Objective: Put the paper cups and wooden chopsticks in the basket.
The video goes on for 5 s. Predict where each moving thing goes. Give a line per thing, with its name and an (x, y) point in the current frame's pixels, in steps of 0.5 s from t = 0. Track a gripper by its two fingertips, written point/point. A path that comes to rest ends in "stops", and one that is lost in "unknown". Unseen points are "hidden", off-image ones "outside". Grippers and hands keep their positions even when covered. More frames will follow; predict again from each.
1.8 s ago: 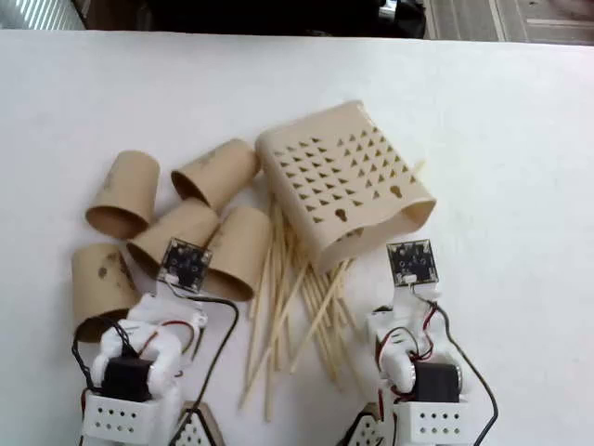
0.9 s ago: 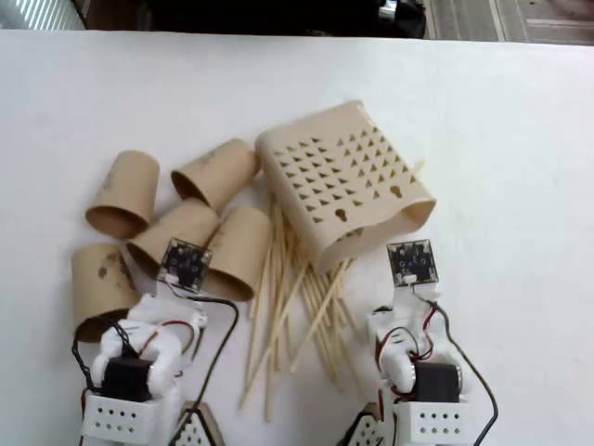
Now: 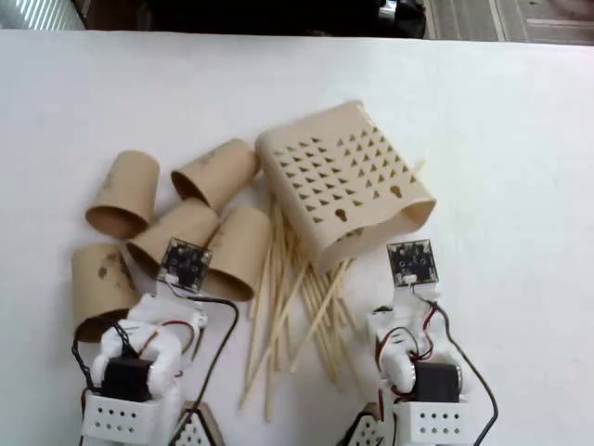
brown paper cup: (234, 254) (234, 254) (234, 254) (234, 254) (234, 254) (234, 254) (234, 254) (234, 253) (232, 251) (242, 248) (294, 242)
brown paper cup: (124, 194) (124, 194) (124, 194) (124, 194) (124, 194) (124, 194) (124, 194) (124, 194) (123, 194) (118, 192) (100, 188)
left gripper: (174, 299)/(181, 301) (174, 299)/(181, 301) (174, 299)/(181, 301) (159, 290)/(167, 291) (144, 280)/(152, 281) (129, 274)/(137, 275) (113, 275)/(121, 275) (102, 277)/(110, 276) (102, 277)/(110, 276) (104, 277)/(112, 276) (111, 276)/(119, 275)
right gripper: (397, 302)/(406, 301) (397, 302)/(406, 301) (397, 302)/(406, 301) (397, 287)/(408, 285) (397, 273)/(411, 268) (362, 263)/(378, 252) (279, 265)/(299, 243) (229, 282)/(254, 255) (235, 275)/(254, 256) (252, 264)/(267, 253) (315, 238)/(329, 231)

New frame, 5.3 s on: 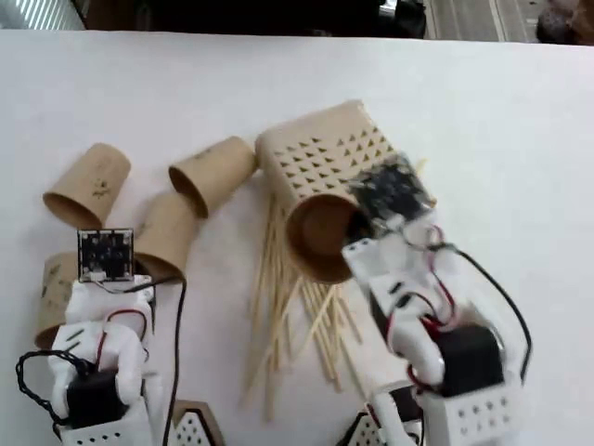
brown paper cup: (326, 238) (394, 241) (461, 244) (499, 246) (490, 246) (455, 254) (401, 285) (381, 296) (400, 274) stops
beige plastic basket: (343, 184) (343, 184) (343, 184) (346, 180) (354, 170) (357, 169) (357, 171) (357, 171) (357, 171) (357, 171) (354, 167)
wooden chopstick: (329, 297) (329, 297) (329, 297) (332, 299) (340, 302) stops
left gripper: (115, 275)/(123, 275) (186, 256)/(206, 276) (256, 237)/(288, 276) (305, 225)/(339, 269) (319, 224)/(341, 248) (309, 202)/(327, 227) (271, 192)/(285, 209) (241, 198)/(250, 201) (238, 204)/(246, 206) stops
right gripper: (353, 223)/(366, 217) (418, 237)/(431, 235) (483, 250)/(496, 253) (518, 257)/(532, 262) (510, 254)/(524, 259) (474, 259)/(488, 261) (416, 280)/(430, 278) (394, 281)/(420, 267) (420, 234)/(463, 213) (424, 201)/(459, 187) (415, 196)/(437, 187)

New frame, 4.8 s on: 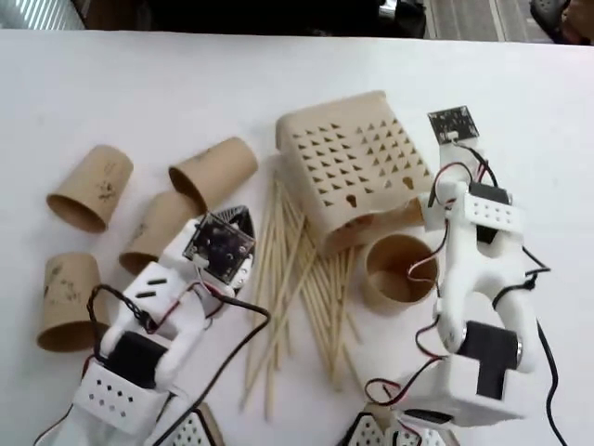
beige plastic basket: (357, 171) (349, 162) (345, 155) (352, 142) (362, 127) (371, 113) (374, 107) stops
right gripper: (418, 200)/(445, 188) (412, 191)/(425, 185) (411, 179)/(423, 174) (416, 152)/(428, 148) (423, 121)/(435, 119) (429, 90)/(441, 90) (431, 79)/(445, 80) (432, 76)/(462, 82) (424, 133)/(464, 134) (413, 231)/(451, 226) (411, 257)/(429, 255)

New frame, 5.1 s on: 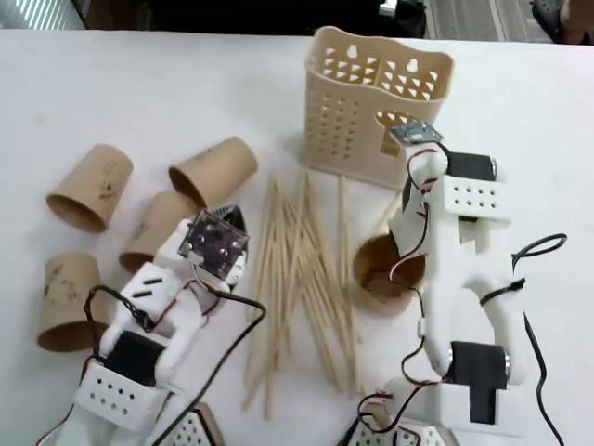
brown paper cup: (388, 274) (397, 195) (409, 86) (424, 34) (418, 66) (408, 87) stops
brown paper cup: (72, 302) (72, 302) (72, 302) (72, 302) (72, 302) (73, 302) (74, 301) (75, 301) (75, 301) (69, 295) (43, 267)
left gripper: (229, 204)/(238, 206) (229, 204)/(238, 206) (229, 204)/(238, 206) (229, 204)/(238, 206) (229, 204)/(238, 206) (199, 209)/(214, 217) (123, 219)/(154, 244) (46, 240)/(100, 277) (39, 307)/(82, 327) (45, 310)/(65, 321) (22, 281)/(34, 288)
right gripper: (411, 258)/(424, 257) (427, 183)/(442, 182) (448, 76)/(468, 74) (456, 27)/(471, 29) (449, 47)/(474, 51) (434, 77)/(472, 81) (408, 148)/(446, 150) (376, 216)/(413, 214) (368, 240)/(399, 237) (376, 240)/(408, 237) (398, 233)/(430, 233)

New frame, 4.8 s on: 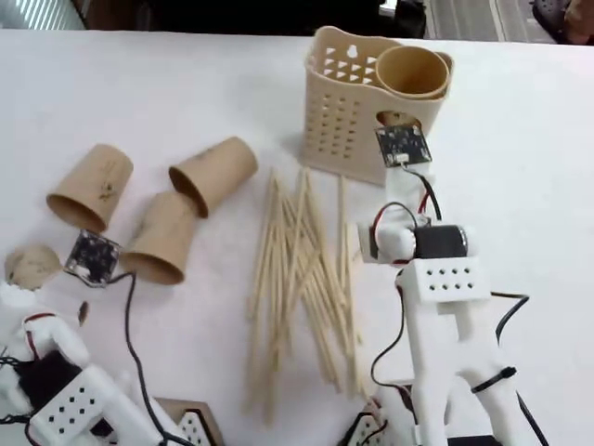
brown paper cup: (45, 291) (42, 232) (167, 141) (310, 88) (394, 79) (414, 79) (421, 72) (428, 64) (434, 56) (437, 54) (439, 53)
left gripper: (31, 308)/(42, 312) (9, 240)/(22, 253) (117, 153)/(131, 164) (263, 95)/(277, 103) (359, 83)/(371, 90) (385, 80)/(396, 88) (393, 71)/(404, 79) (398, 61)/(410, 70) (404, 51)/(415, 60) stops
right gripper: (379, 240)/(411, 237) (427, 223)/(459, 228) (446, 222)/(477, 230) (458, 221)/(490, 232) stops

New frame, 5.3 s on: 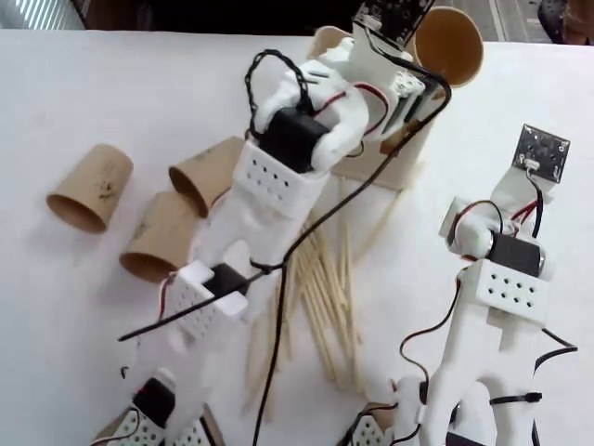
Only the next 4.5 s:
brown paper cup: (441, 52) (442, 50) (431, 60) (414, 75) stops
brown paper cup: (91, 188) (91, 188) (91, 188) (91, 188) (91, 188) (91, 188) (91, 188) (88, 181) (82, 169) (76, 158)
left gripper: (408, 54)/(420, 62) (418, 49)/(429, 58) (390, 50)/(417, 68) (363, 43)/(405, 71) (149, 49)/(199, 55) (27, 103)/(71, 111) (14, 163)/(44, 179) (26, 178)/(47, 194) (39, 171)/(56, 184) (51, 165)/(65, 174)
right gripper: (459, 221)/(491, 232) (459, 221)/(491, 232) (459, 221)/(491, 232) (459, 221)/(491, 232) (451, 223)/(482, 232) (447, 223)/(478, 232) (446, 224)/(477, 233) (444, 224)/(476, 233) (442, 225)/(473, 234) (439, 226)/(471, 234)

